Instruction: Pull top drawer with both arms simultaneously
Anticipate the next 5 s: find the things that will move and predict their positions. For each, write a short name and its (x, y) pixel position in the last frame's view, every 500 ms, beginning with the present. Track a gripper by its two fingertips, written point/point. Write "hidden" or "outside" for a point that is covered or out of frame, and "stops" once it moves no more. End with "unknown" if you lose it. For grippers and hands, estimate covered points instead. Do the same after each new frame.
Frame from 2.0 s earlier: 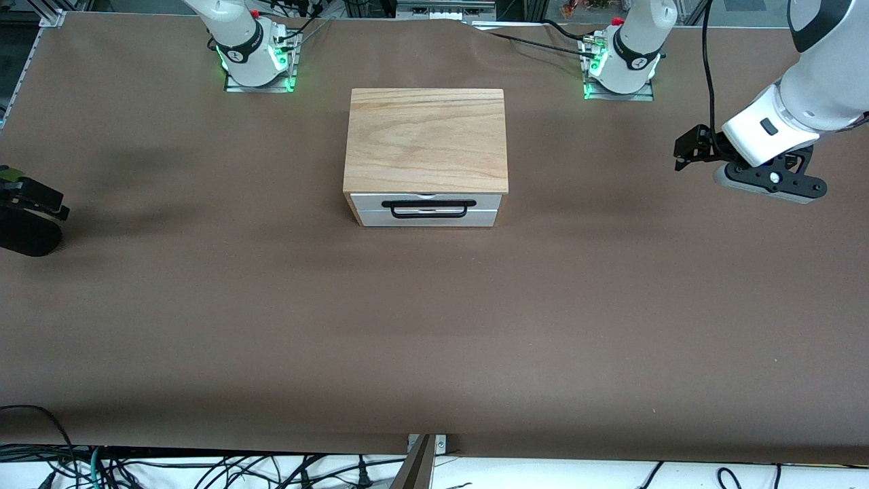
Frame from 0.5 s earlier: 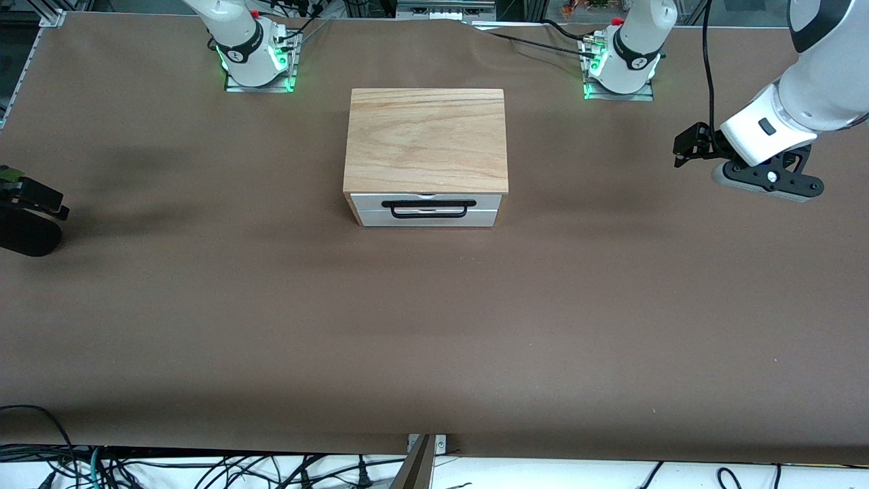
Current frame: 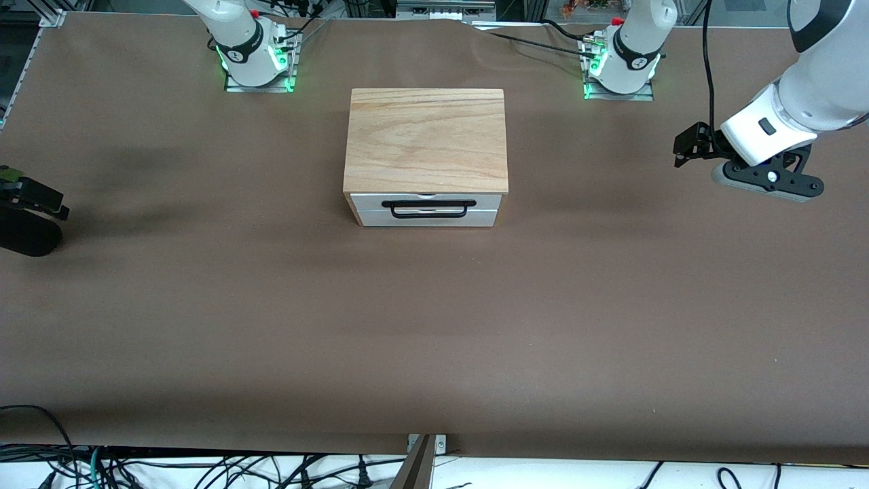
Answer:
robot's left gripper: (678, 162)/(730, 173) (679, 162)/(730, 173) (679, 162)/(731, 173) (678, 161)/(730, 173) (677, 161)/(729, 173) (677, 161)/(729, 173) (651, 161)/(698, 175) (588, 177)/(622, 193) (524, 209)/(543, 224) (497, 224)/(502, 239) (468, 215)/(469, 227)
robot's right gripper: (8, 213)/(64, 215) (8, 213)/(64, 215) (8, 213)/(64, 215) (8, 213)/(64, 215) (8, 213)/(64, 215) (8, 213)/(65, 215) (76, 229)/(122, 227) (181, 247)/(205, 241) (276, 277)/(272, 267) (370, 263)/(366, 249) (393, 246)/(391, 232)

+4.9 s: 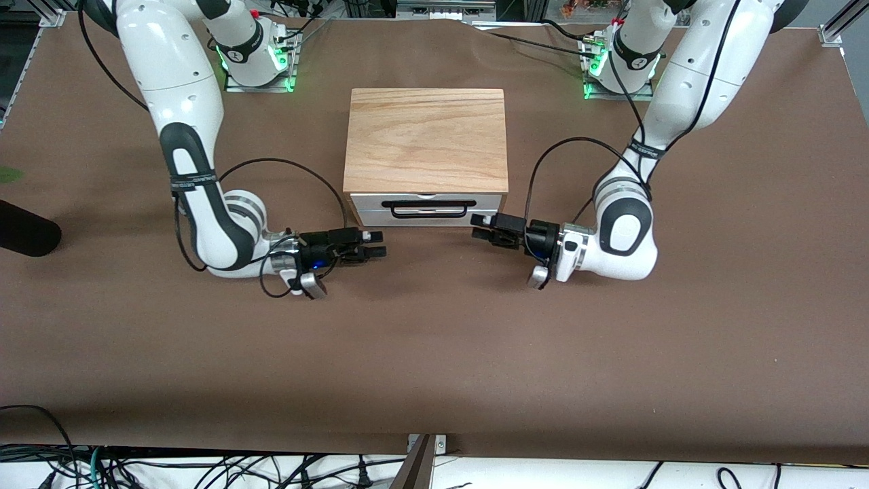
wooden drawer with white front and black handle: (426, 162) (426, 162) (426, 162) (426, 162) (426, 162) (426, 163) (426, 169) (425, 183) (424, 197) (423, 208) (423, 219)
robot's left gripper: (472, 219)/(473, 231) (459, 210)/(460, 218) (448, 207)/(449, 214) (455, 217)/(456, 224) (455, 224)/(455, 230) (447, 218)/(448, 222) (448, 213)/(448, 217) (449, 224)/(449, 226) (446, 247)/(446, 249) (443, 267)/(443, 268) (443, 275)/(443, 277)
robot's right gripper: (387, 250)/(384, 236) (410, 229)/(408, 215) (407, 225)/(403, 210) (408, 214)/(406, 206) (407, 211)/(406, 208) (406, 212)/(406, 209) (406, 218)/(405, 215) (407, 230)/(407, 227) (404, 251)/(403, 249) (400, 270)/(400, 268) (400, 280)/(400, 277)

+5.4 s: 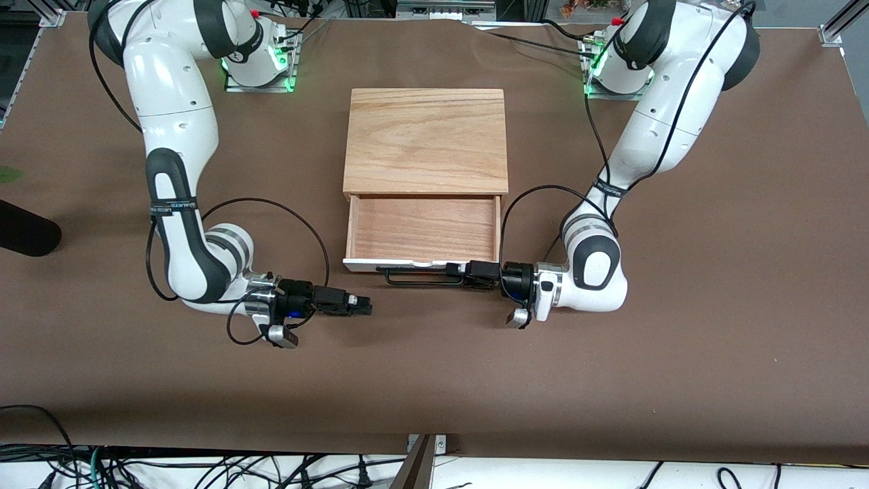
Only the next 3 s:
robot's left gripper: (446, 268)/(446, 276) (449, 259)/(452, 273) (473, 262)/(483, 279) (495, 263)/(510, 282) (540, 242)/(569, 267) (615, 202)/(660, 225) (684, 164)/(738, 178)
robot's right gripper: (374, 308)/(372, 302) (344, 318)/(345, 307) (300, 320)/(313, 315) (246, 316)/(275, 313) (112, 291)/(168, 281) (46, 198)/(106, 194) (77, 180)/(131, 181)

